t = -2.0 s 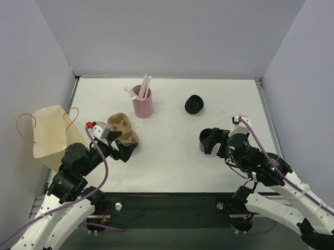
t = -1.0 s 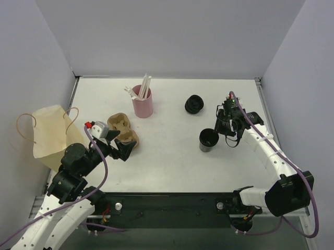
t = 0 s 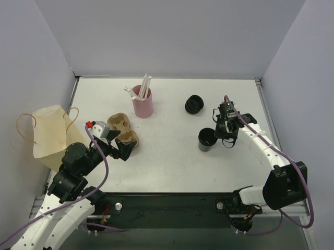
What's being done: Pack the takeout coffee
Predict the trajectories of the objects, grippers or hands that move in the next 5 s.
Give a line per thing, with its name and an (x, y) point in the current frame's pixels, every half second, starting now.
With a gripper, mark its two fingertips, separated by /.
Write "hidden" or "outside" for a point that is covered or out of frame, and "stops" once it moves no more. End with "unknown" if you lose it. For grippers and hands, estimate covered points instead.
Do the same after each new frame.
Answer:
translucent dark cup: (207, 139) (212, 138) (219, 138) (221, 132) (219, 123) (196, 137) (176, 150) stops
stack of dark cups: (207, 140) (212, 139) (219, 140) stops
robot's right gripper: (217, 137)/(218, 137) (222, 135)/(222, 135) (229, 137)/(230, 138) (232, 131)/(232, 131) (229, 123)/(229, 123) (193, 141)/(193, 141) (185, 148)/(185, 148) (190, 129)/(195, 129) (191, 104)/(198, 104) (187, 99)/(192, 99) (188, 100)/(192, 100)

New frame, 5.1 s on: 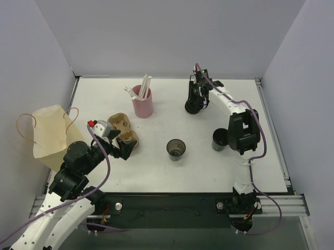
black cup lid: (195, 103) (195, 103) (195, 103) (196, 102) (197, 101) (197, 102) (198, 102) (198, 102) (201, 102) stops
robot's left gripper: (120, 131)/(136, 140) (120, 131)/(137, 140) (120, 131)/(136, 140) (120, 131)/(136, 139) (120, 131)/(136, 140) (120, 131)/(136, 140) (120, 131)/(136, 140) (119, 131)/(136, 139) (140, 106)/(154, 106) (173, 89)/(181, 87) (183, 93)/(191, 91)
robot's right gripper: (189, 100)/(191, 100) (189, 100)/(192, 100) (188, 100)/(191, 100) (190, 100)/(191, 100) (191, 97)/(192, 97) (191, 97)/(192, 97) (192, 97)/(193, 97) (191, 98)/(192, 98) (194, 97)/(195, 97) (195, 96)/(196, 97) (197, 94)/(197, 95)

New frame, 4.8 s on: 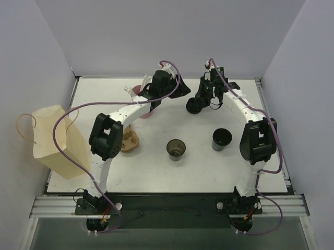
black cup lid: (202, 100) (201, 99) (201, 99) (201, 98) (200, 99) (200, 96) (190, 105) (181, 112) (181, 112) (179, 115) (173, 127)
robot's left gripper: (183, 91)/(190, 89) (185, 96)/(192, 94) (187, 94)/(193, 93) (187, 96)/(193, 94) (186, 98)/(193, 96) (180, 100)/(187, 99) (170, 114)/(177, 116) (167, 112)/(172, 113) (174, 113)/(178, 113) (178, 112)/(178, 112) (173, 123)/(173, 123)
robot's right gripper: (197, 95)/(198, 95) (196, 94)/(197, 94) (195, 94)/(196, 94) (195, 93)/(196, 93) (195, 94)/(195, 94) (196, 94)/(196, 95) (189, 103)/(190, 103) (183, 109)/(183, 109) (182, 109)/(182, 109) (181, 111)/(181, 111) (188, 125)/(194, 125)

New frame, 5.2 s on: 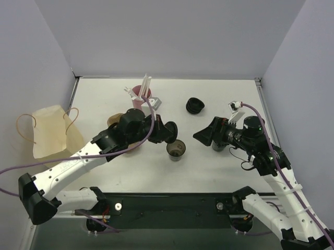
black cup lid: (171, 132) (170, 144) (175, 147) (176, 148) (176, 148) (175, 148) (176, 148) (176, 148) (176, 148) (175, 148) (170, 150)
robot's left gripper: (172, 133)/(172, 133) (174, 145)/(174, 145) (180, 145)/(180, 145) (180, 148)/(180, 148) (181, 146)/(181, 146) (180, 149)/(181, 150) (179, 147)/(184, 150) (162, 137)/(170, 139) (150, 142)/(159, 144) (149, 148)/(158, 149) (151, 147)/(160, 149)
robot's right gripper: (194, 135)/(206, 135) (209, 147)/(225, 146) (211, 147)/(227, 146) (212, 148)/(229, 147) (212, 148)/(229, 147) (213, 148)/(229, 147) (212, 148)/(229, 147) (196, 139)/(210, 139) (181, 141)/(194, 142) (176, 146)/(186, 147) (171, 149)/(177, 149)

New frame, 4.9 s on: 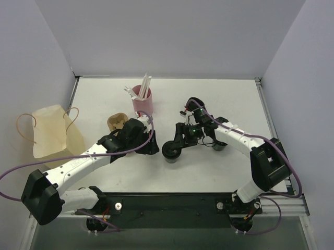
translucent dark cup: (171, 152) (167, 155) (166, 155) (166, 156) (166, 157) (166, 157) (166, 156) (166, 156) (166, 156) (167, 155) (169, 155)
black cup lid: (171, 149) (167, 153) (166, 153) (166, 154) (165, 154) (165, 154) (166, 154) (166, 154) (166, 154) (167, 153) (169, 152)
robot's left gripper: (150, 148)/(159, 150) (152, 149)/(161, 151) (156, 147)/(164, 147) (157, 148)/(166, 149) (154, 154)/(163, 155) (155, 155)/(164, 155) (154, 152)/(164, 153) (155, 153)/(165, 153) (157, 152)/(165, 151) stops
robot's right gripper: (172, 148)/(178, 148) (168, 151)/(172, 151) (167, 152)/(172, 151) (167, 152)/(171, 152) (167, 153)/(171, 152) (167, 153)/(171, 152) (167, 153)/(171, 152) (167, 153)/(171, 152) (167, 153)/(171, 152) (167, 147)/(174, 147) (174, 146)/(179, 146)

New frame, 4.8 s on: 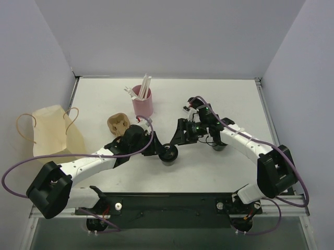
robot's right gripper: (171, 144)/(177, 144) (178, 150)/(182, 151) (177, 151)/(179, 151) (178, 152)/(179, 152) (178, 152)/(178, 152) (178, 151)/(180, 152) (182, 144)/(184, 145) (180, 143)/(182, 143) (177, 144)/(178, 145) stops

